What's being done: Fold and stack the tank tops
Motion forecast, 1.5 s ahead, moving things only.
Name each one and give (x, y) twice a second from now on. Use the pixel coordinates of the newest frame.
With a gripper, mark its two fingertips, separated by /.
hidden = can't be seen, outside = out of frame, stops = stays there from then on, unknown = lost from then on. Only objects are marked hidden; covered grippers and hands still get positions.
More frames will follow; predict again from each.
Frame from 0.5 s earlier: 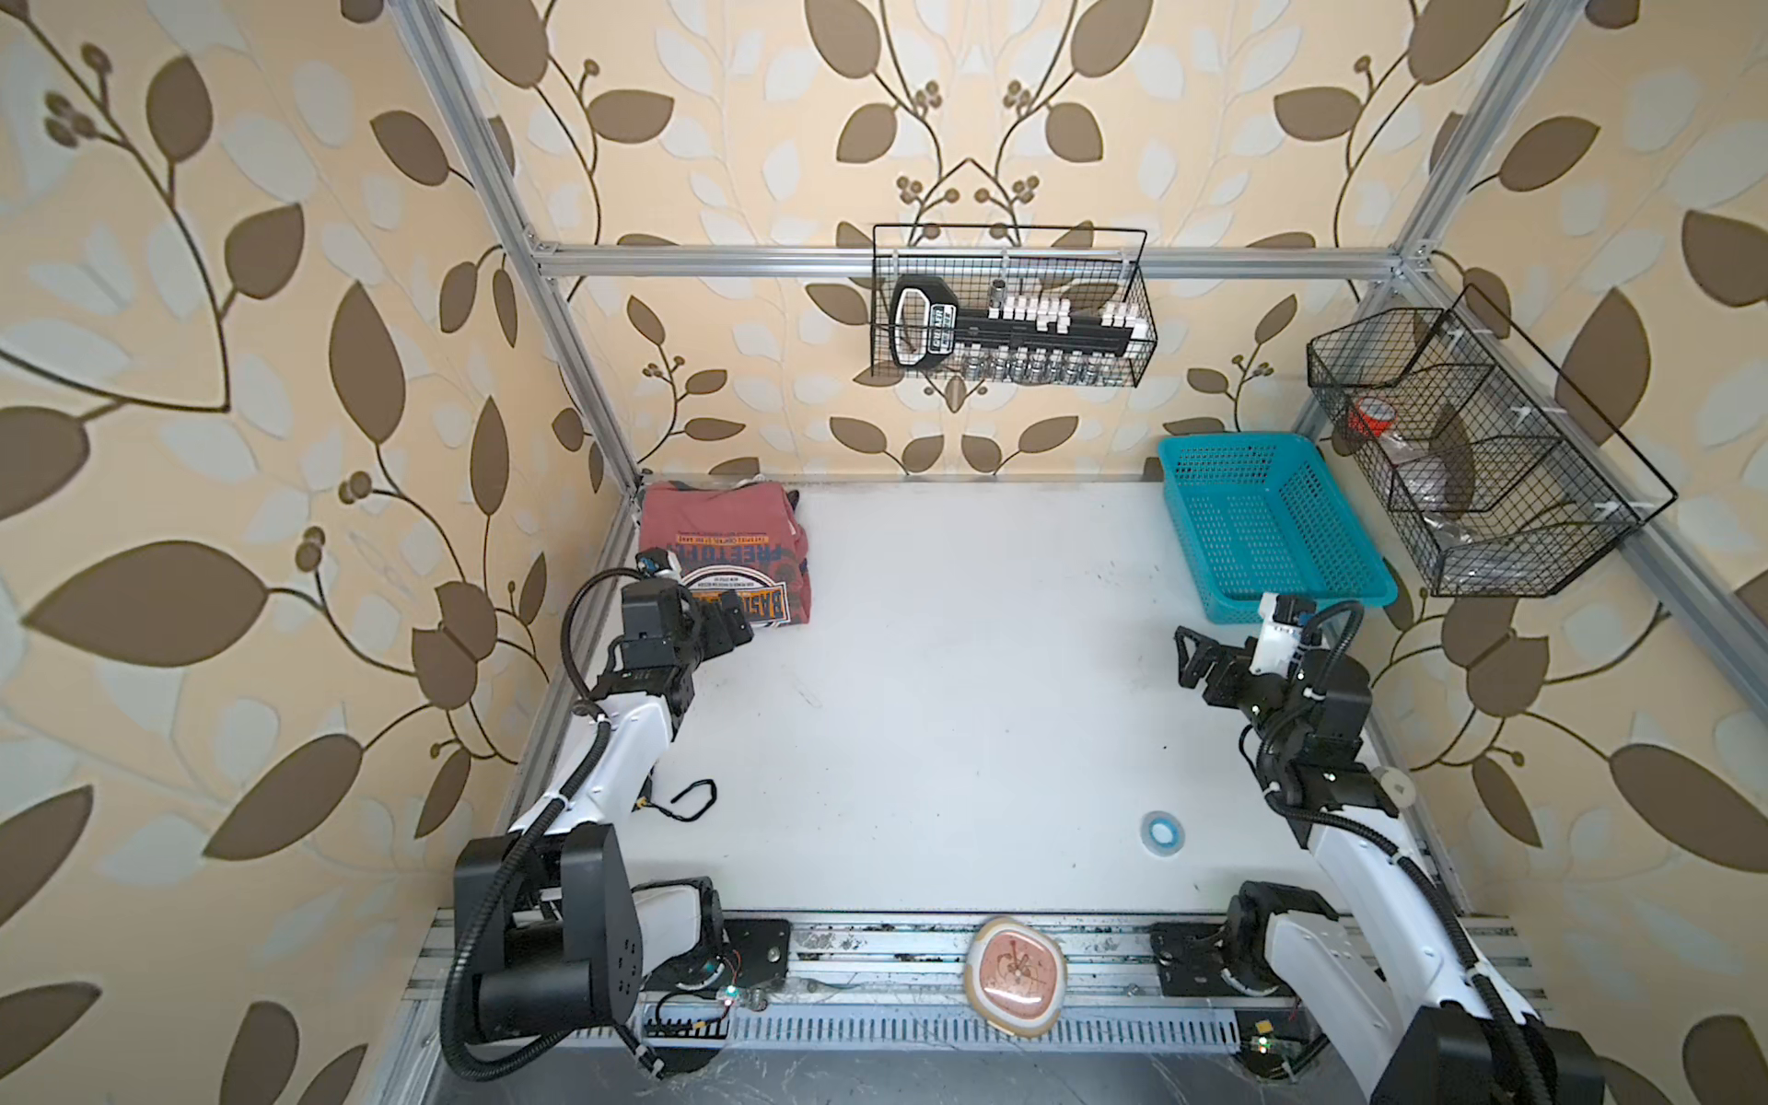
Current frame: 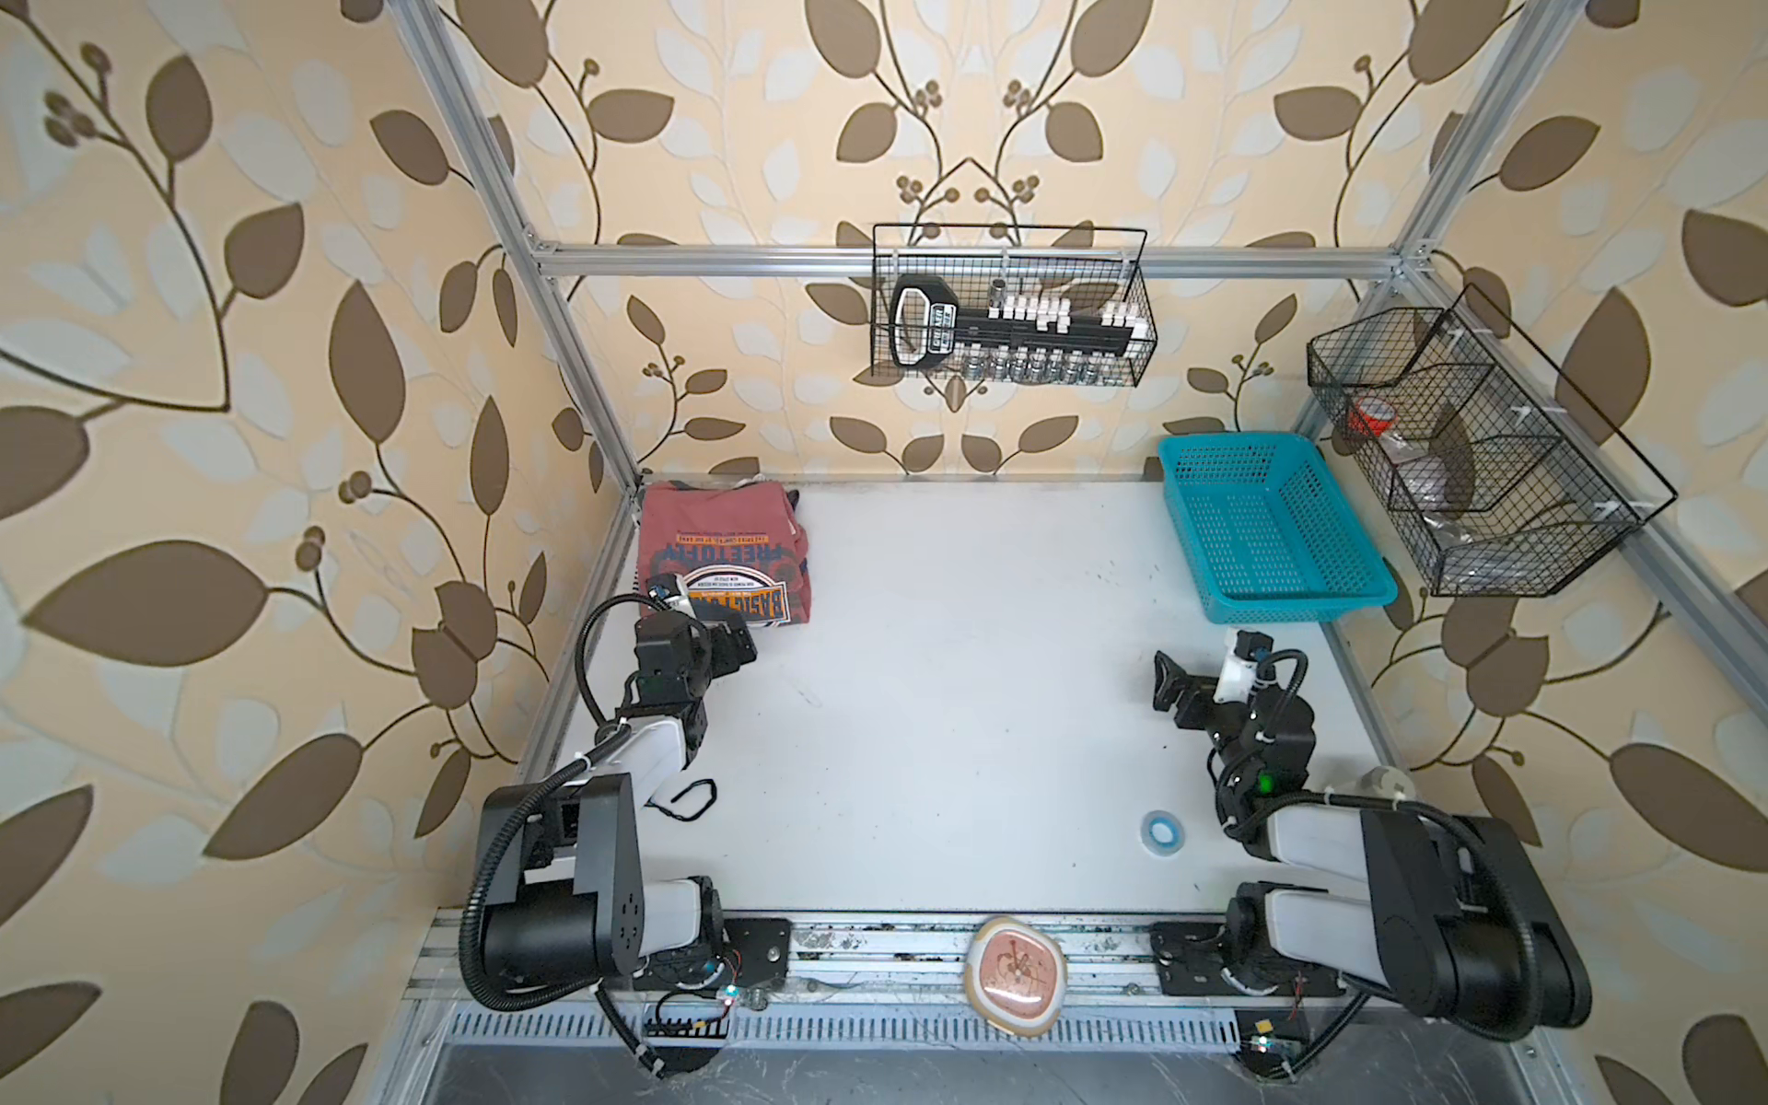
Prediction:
robot's left gripper: (675, 637)/(738, 617) (674, 629)/(738, 611) (698, 658)/(760, 646) (701, 649)/(764, 640)

